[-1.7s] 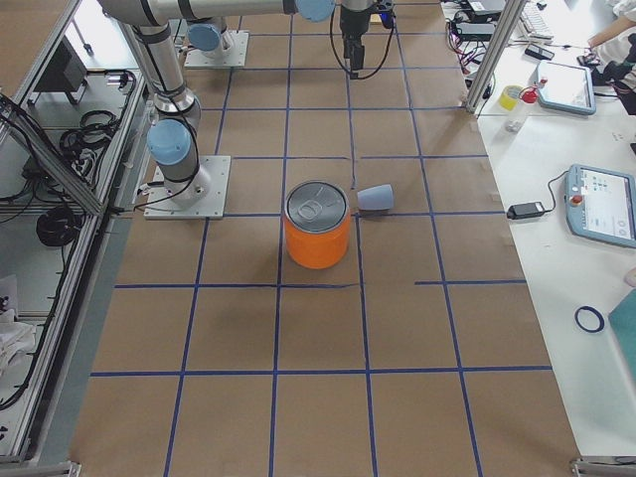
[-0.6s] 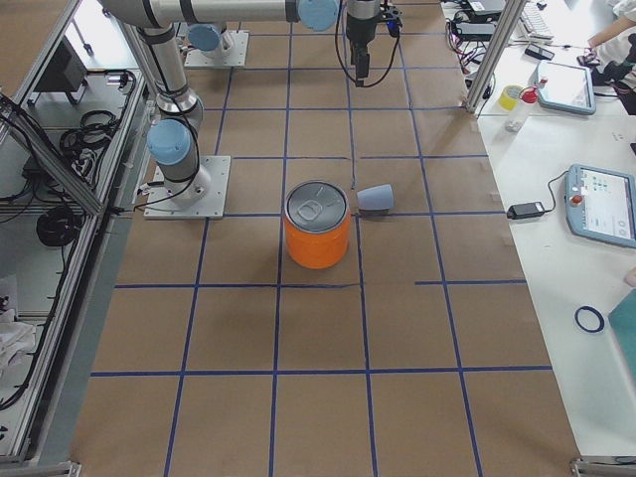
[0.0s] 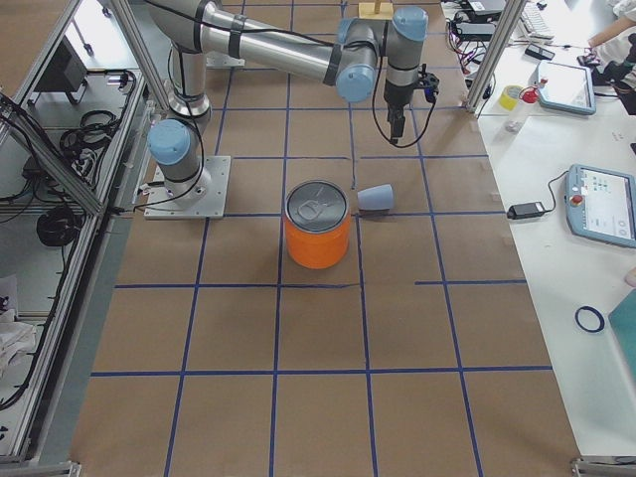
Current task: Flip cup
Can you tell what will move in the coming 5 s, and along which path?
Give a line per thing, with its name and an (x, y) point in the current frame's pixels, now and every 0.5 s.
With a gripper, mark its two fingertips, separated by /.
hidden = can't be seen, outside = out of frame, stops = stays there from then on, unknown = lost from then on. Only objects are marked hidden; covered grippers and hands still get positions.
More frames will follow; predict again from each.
light blue cup: (376, 198) (376, 198) (376, 198) (376, 198) (376, 198) (376, 198) (375, 190) (375, 179) (369, 154) (361, 126) (353, 98)
robot's right gripper: (389, 119)/(392, 139) (392, 161)/(395, 181) (382, 178)/(385, 199) (382, 185)/(386, 206) (380, 191)/(383, 212) (380, 191)/(383, 211) (378, 197)/(380, 206) (380, 183)/(382, 189) (372, 139)/(375, 144) (365, 105)/(370, 109) (355, 93)/(361, 96)

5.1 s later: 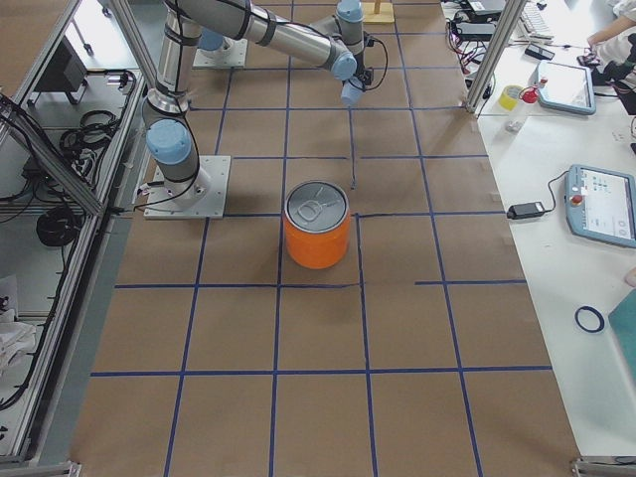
robot's left gripper: outside outside outside outside outside outside outside outside outside/(345, 7) (355, 34)/(358, 38) (359, 56)/(362, 59)
robot's right gripper: (353, 91)/(359, 93) (348, 89)/(355, 89) (347, 91)/(354, 90) (349, 92)/(355, 91) (349, 93)/(355, 93) (343, 90)/(359, 89) (345, 81)/(367, 80) (351, 74)/(375, 78) (341, 68)/(364, 80) (335, 45)/(350, 63) (336, 40)/(343, 59)

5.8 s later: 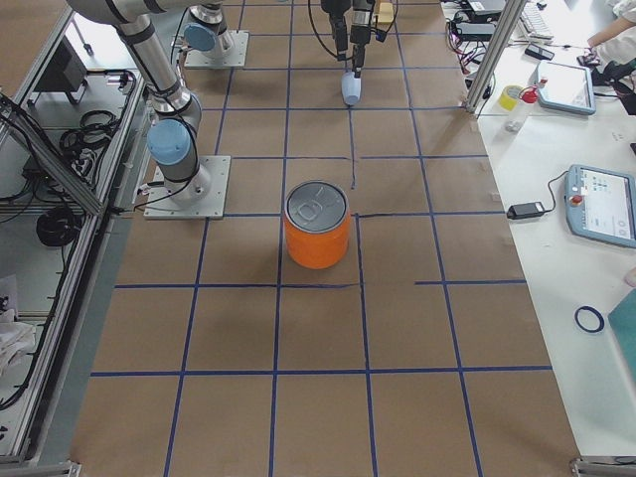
light blue cup: (351, 88) (355, 84) (360, 80) (367, 69) (374, 55) (376, 46) stops
robot's left gripper: (354, 76)/(357, 79) (354, 84)/(356, 84) (365, 76)/(366, 76) (373, 64)/(373, 65) (388, 40)/(388, 40) (387, 36)/(387, 37) (383, 39)/(383, 39) (382, 36)/(383, 42) (376, 16)/(377, 29) outside outside
robot's right gripper: (337, 41)/(342, 61) (336, 44)/(341, 64) (339, 47)/(343, 66) (339, 47)/(344, 66) (340, 47)/(344, 66) (340, 47)/(344, 66) (340, 47)/(344, 66) (340, 47)/(344, 66) (340, 49)/(345, 69) stops

